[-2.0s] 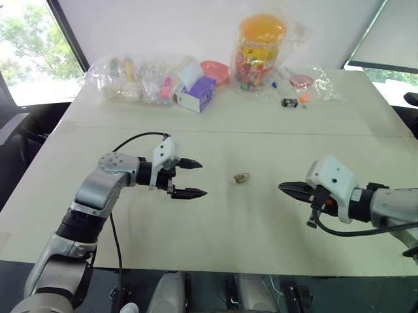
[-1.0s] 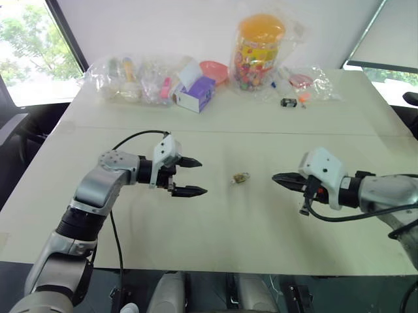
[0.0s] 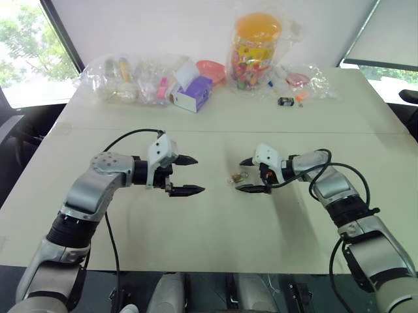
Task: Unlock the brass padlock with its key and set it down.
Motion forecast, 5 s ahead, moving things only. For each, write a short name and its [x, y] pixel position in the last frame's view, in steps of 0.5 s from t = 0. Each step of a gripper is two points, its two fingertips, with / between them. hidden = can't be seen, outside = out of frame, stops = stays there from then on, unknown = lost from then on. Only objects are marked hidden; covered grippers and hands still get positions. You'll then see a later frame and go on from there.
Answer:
brass padlock: [239, 177] [235, 176] [234, 174] [236, 166] [239, 157] [240, 153] [241, 153] [235, 164] [234, 165] [238, 163] [239, 163]
small silver key: [231, 181] [226, 178] [224, 174] [225, 165] [226, 156] [227, 151] [228, 152] [222, 162] [221, 163] [223, 163] [225, 163]
left gripper: [199, 162]/[205, 189] [199, 161]/[207, 188] [202, 160]/[210, 185] [211, 155]/[217, 173] [219, 150]/[224, 161] [225, 148]/[229, 153] [228, 150]/[231, 153] [238, 150]/[240, 152] [234, 146]/[237, 151] [224, 141]/[231, 148] [224, 145]/[232, 152]
right gripper: [239, 164]/[235, 188] [234, 168]/[231, 184] [231, 169]/[229, 180] [233, 160]/[231, 171] [234, 151]/[233, 163] [235, 146]/[233, 158] [235, 146]/[233, 158] [230, 156]/[226, 170] [230, 157]/[226, 171] [231, 156]/[230, 170] [232, 155]/[231, 169]

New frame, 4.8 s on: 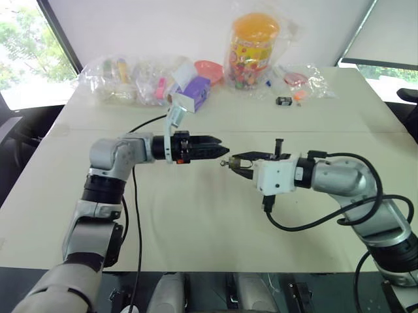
brass padlock: [239, 162] [239, 163] [238, 164] [236, 164] [234, 164] [231, 164] [231, 164] [232, 164] [232, 168] [232, 173] [241, 174]
left gripper: [222, 142]/[230, 151] [227, 149]/[234, 155] [231, 157]/[239, 160] [231, 160]/[237, 162] [229, 161]/[234, 162] [228, 161]/[231, 163] [228, 161]/[231, 163] [229, 160]/[232, 162] [229, 163]/[232, 165] [230, 167]/[233, 169] [241, 169]/[244, 170]
right gripper: [232, 155]/[231, 169] [232, 156]/[231, 169] [231, 156]/[230, 169] [234, 156]/[232, 168] [240, 153]/[238, 163] [246, 151]/[243, 159] [242, 155]/[242, 158] [238, 158]/[239, 161] [252, 167]/[252, 169] [268, 177]/[268, 180] [271, 172]/[269, 174]

